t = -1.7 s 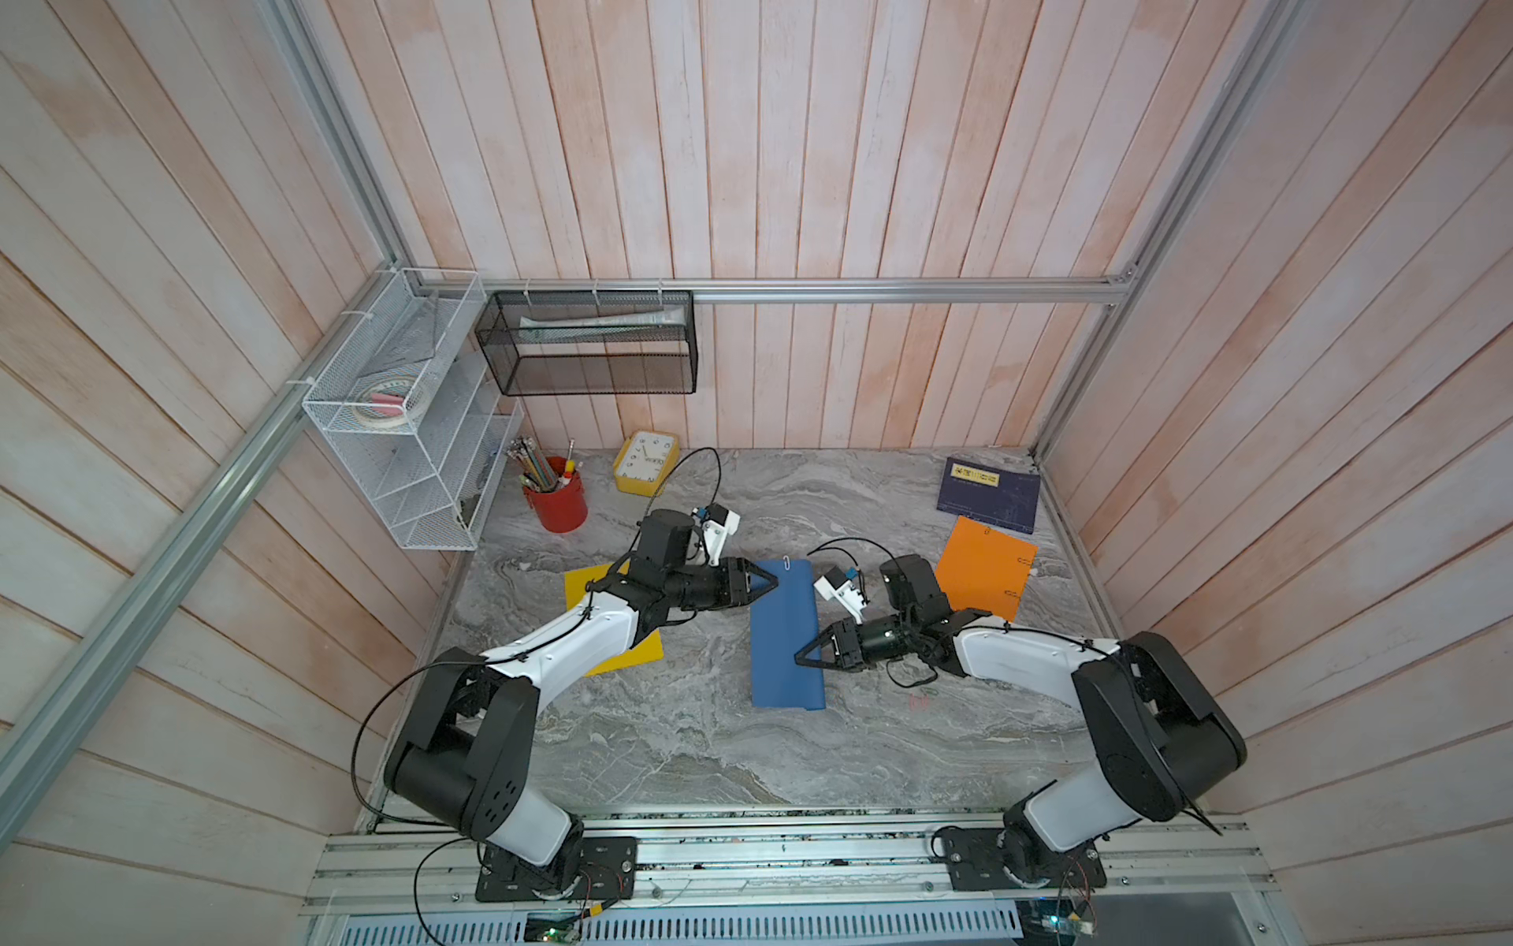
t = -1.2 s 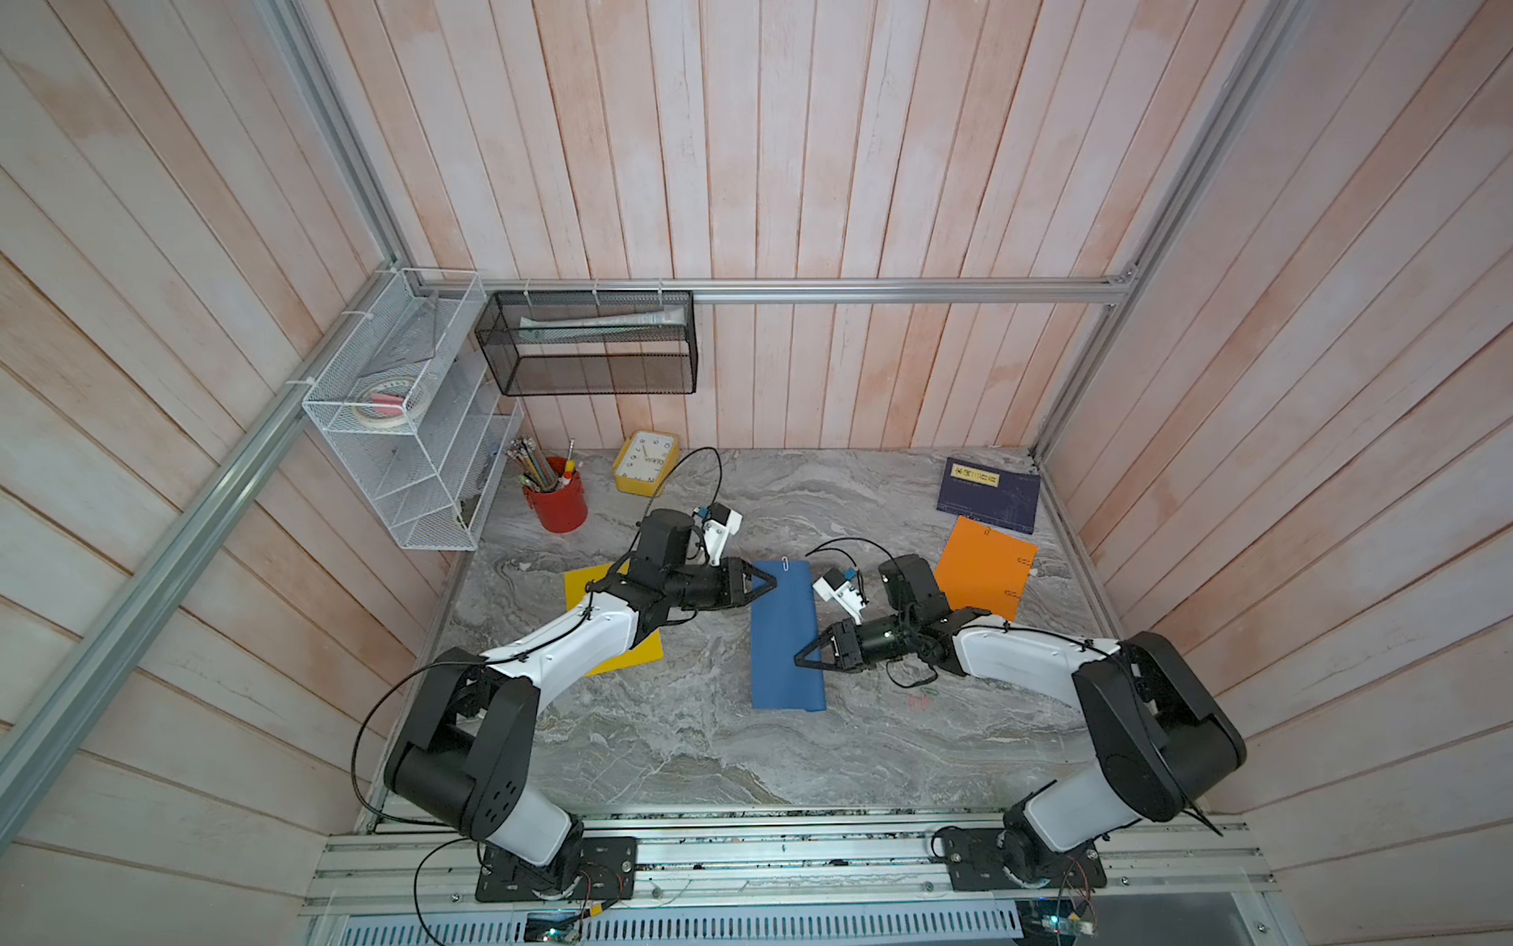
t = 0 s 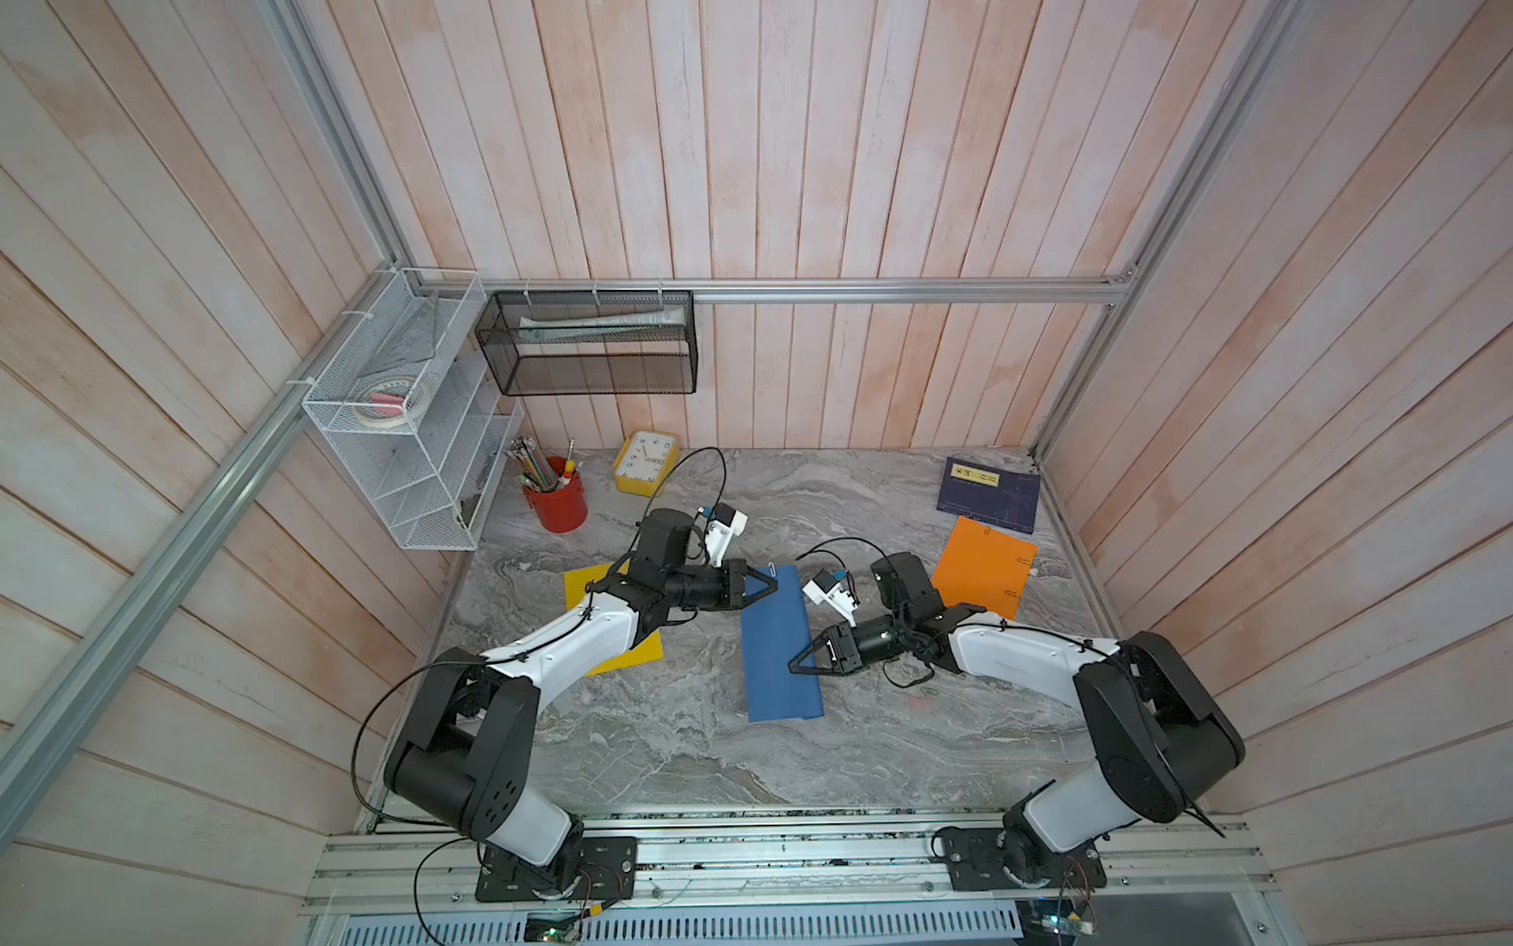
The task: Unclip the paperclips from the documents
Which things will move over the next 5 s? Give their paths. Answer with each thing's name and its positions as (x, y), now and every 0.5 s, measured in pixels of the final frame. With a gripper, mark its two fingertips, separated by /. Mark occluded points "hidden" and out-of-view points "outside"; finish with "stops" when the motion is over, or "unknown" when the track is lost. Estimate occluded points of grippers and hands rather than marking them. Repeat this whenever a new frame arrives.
small paperclip: (778, 570) (783, 570) (789, 570) (794, 570) (797, 578) (797, 591) stops
robot's left gripper: (775, 586)/(776, 586) (775, 588)/(775, 588) (772, 587)/(773, 587) (773, 586)/(774, 586) (787, 598)/(787, 598) (791, 611)/(791, 611) stops
robot's right gripper: (790, 668)/(794, 668) (789, 667)/(795, 668) (809, 650)/(822, 651) (824, 629)/(840, 624) (828, 598)/(845, 584) (821, 584)/(828, 565) (802, 603)/(801, 590) (796, 606)/(795, 599) stops

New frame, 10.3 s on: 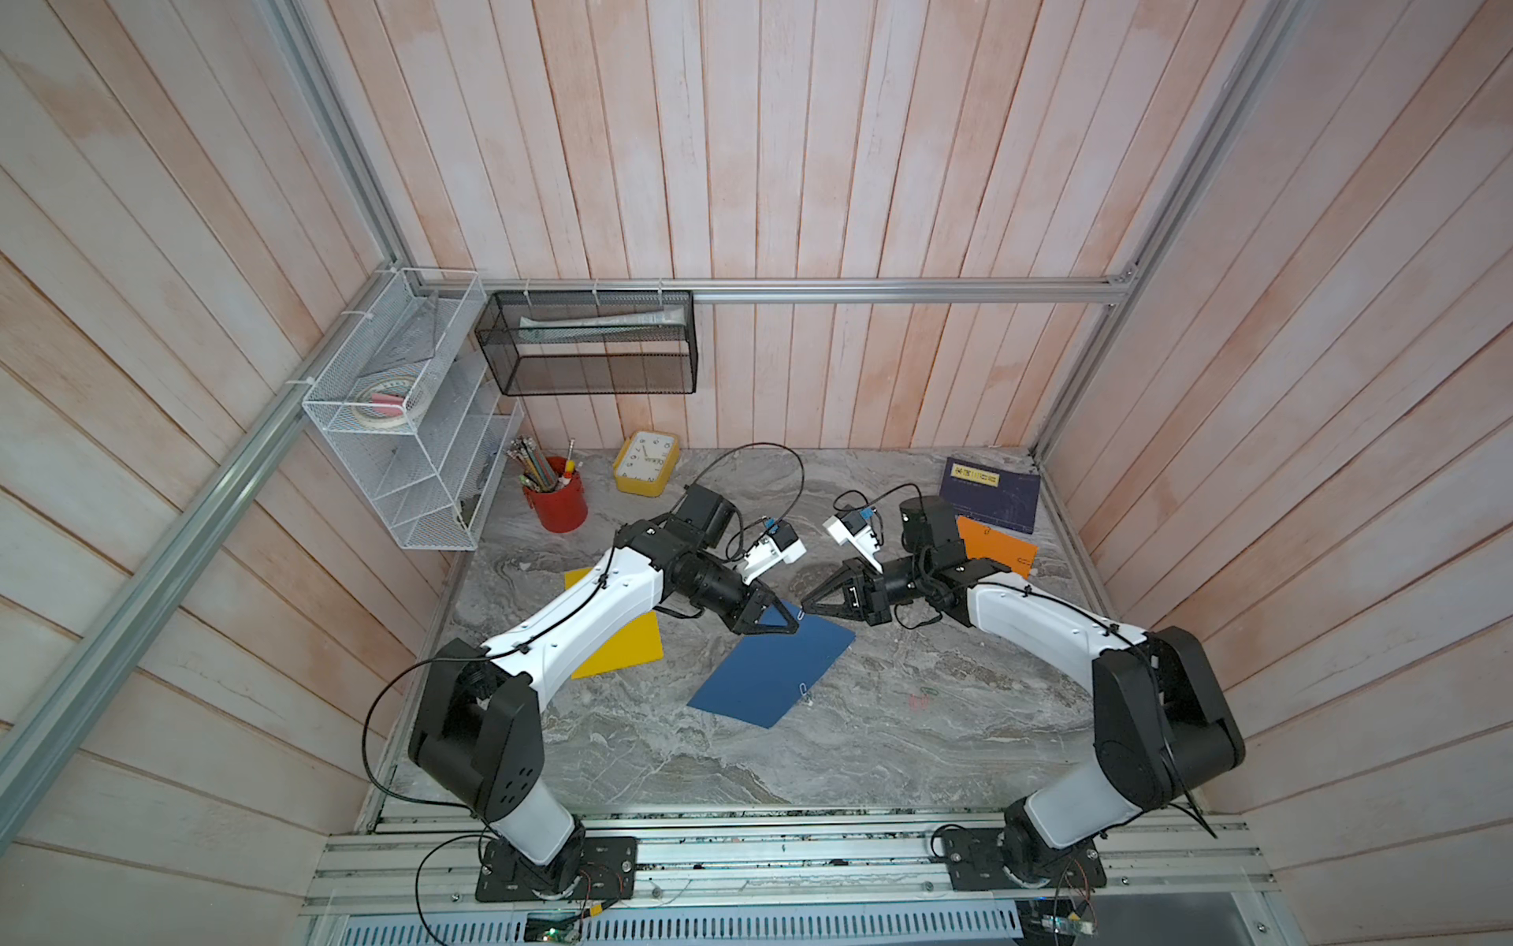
blue paper document: (771, 665) (773, 667) (769, 671) (768, 674) (768, 666) (769, 651) (770, 643) (770, 636) (777, 617) (785, 608) (792, 609)
small paperclip: (801, 608) (806, 598) (810, 596) (828, 598) (851, 608) (873, 630) (887, 643) (901, 656) (905, 671) stops
robot's left gripper: (795, 629)/(795, 630) (795, 629)/(795, 630) (797, 627)/(797, 627) (795, 636)/(795, 636) (794, 632)/(794, 632) (792, 606)/(792, 607) (792, 602)/(793, 602) (790, 601)/(790, 601) (785, 582)/(785, 582) (792, 574)/(792, 575) (795, 569)/(795, 569)
robot's right gripper: (803, 607)/(803, 606) (803, 605)/(803, 605) (805, 601)/(805, 600) (811, 591)/(810, 590) (850, 596)/(850, 595) (890, 653)/(890, 653) (905, 675)/(906, 675) (911, 670)/(921, 676) (874, 625)/(888, 621) (838, 611)/(846, 591) (826, 604)/(825, 592)

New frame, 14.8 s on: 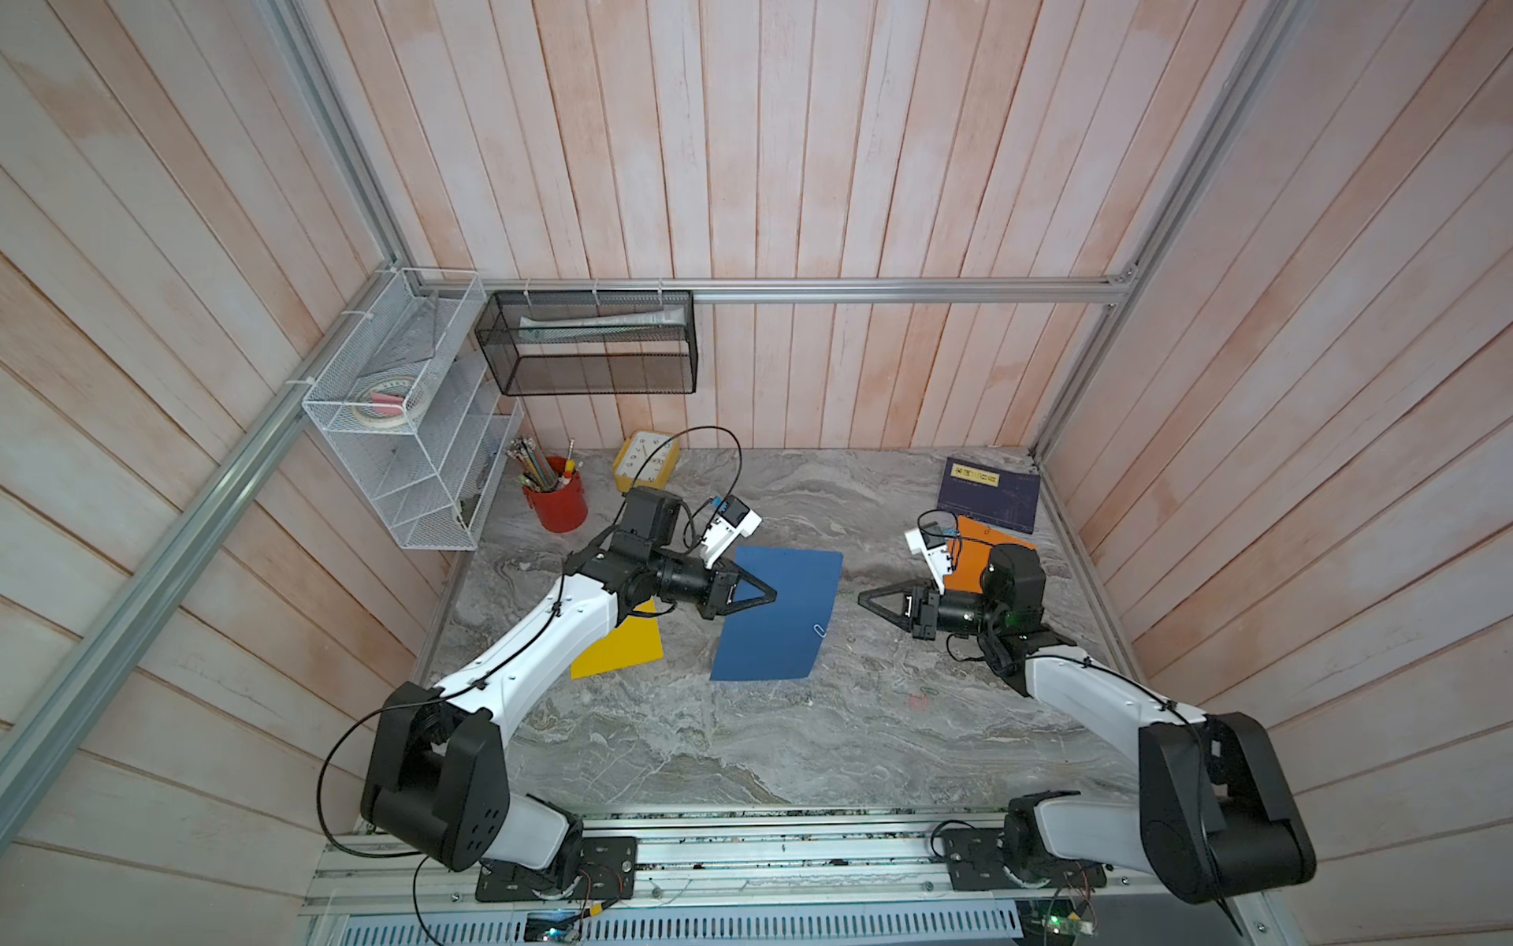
robot's right gripper: (860, 598)/(860, 598) (898, 642)/(899, 642) (914, 665)/(915, 665) (917, 673)/(921, 677) (919, 672)/(928, 678) (912, 641)/(923, 647) (864, 615)/(876, 604) (844, 592)/(851, 578) (827, 591)/(828, 583) (828, 586)/(827, 585) (836, 574)/(836, 574)

